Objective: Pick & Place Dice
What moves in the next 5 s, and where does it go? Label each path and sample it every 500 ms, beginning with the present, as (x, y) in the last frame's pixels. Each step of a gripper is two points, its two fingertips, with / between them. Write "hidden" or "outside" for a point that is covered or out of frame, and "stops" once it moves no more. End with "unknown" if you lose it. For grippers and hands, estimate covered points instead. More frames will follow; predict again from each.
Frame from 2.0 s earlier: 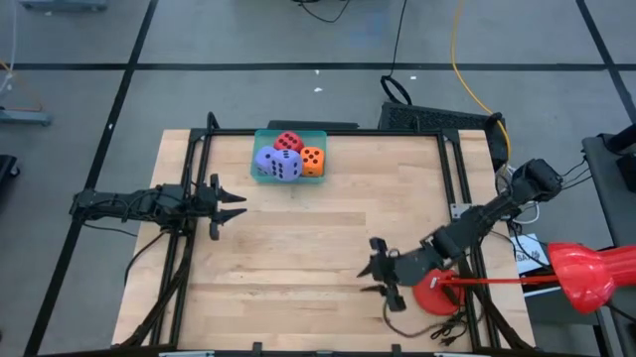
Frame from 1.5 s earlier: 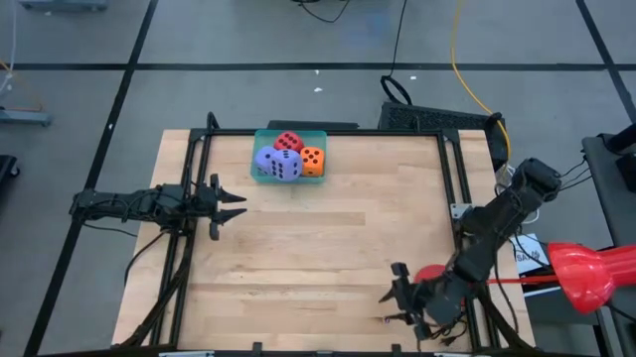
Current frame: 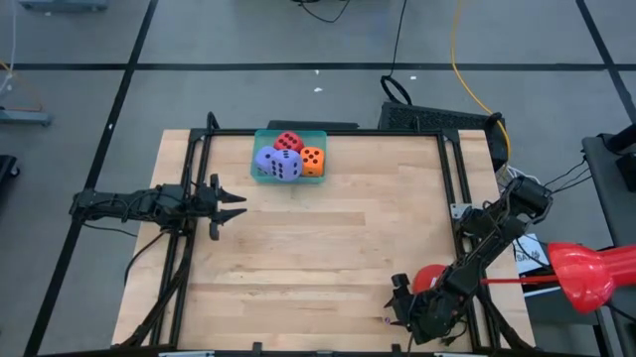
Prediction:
small purple die: (387, 320) (387, 320) (387, 320) (386, 321) (384, 322) (379, 320) (349, 270) (332, 198) (319, 183) (305, 168) (306, 168)
robot's right gripper: (391, 323)/(385, 309) (390, 330)/(384, 316) (388, 327)/(383, 314) (386, 322)/(384, 315) (385, 322)/(384, 318) (379, 325)/(377, 321) (348, 276)/(347, 272) (330, 202)/(331, 199) (317, 162)/(318, 158) (302, 167)/(304, 163) (307, 166)/(309, 161)

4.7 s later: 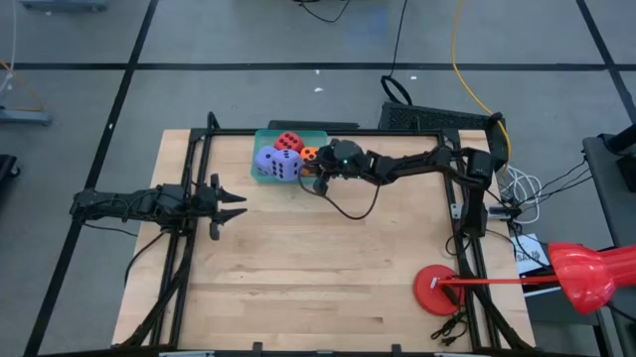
robot's right gripper: (304, 166)/(306, 163) (307, 167)/(310, 161) (307, 172)/(310, 165) (307, 172)/(310, 165) (308, 172)/(311, 164) (313, 172)/(315, 165) (309, 168)/(312, 161) (313, 172)/(315, 164) (329, 197)/(329, 187) (367, 215)/(366, 205) (390, 218)/(390, 209)

